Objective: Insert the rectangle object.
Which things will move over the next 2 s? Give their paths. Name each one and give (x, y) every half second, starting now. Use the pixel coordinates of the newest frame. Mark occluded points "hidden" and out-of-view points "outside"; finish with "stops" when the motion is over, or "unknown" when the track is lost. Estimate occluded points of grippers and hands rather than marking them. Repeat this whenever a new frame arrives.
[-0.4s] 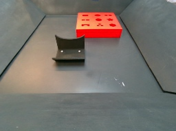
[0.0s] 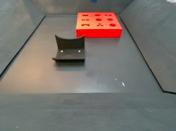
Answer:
blue rectangular peg: (94, 1) (87, 7) (85, 8) (86, 8) (87, 8)

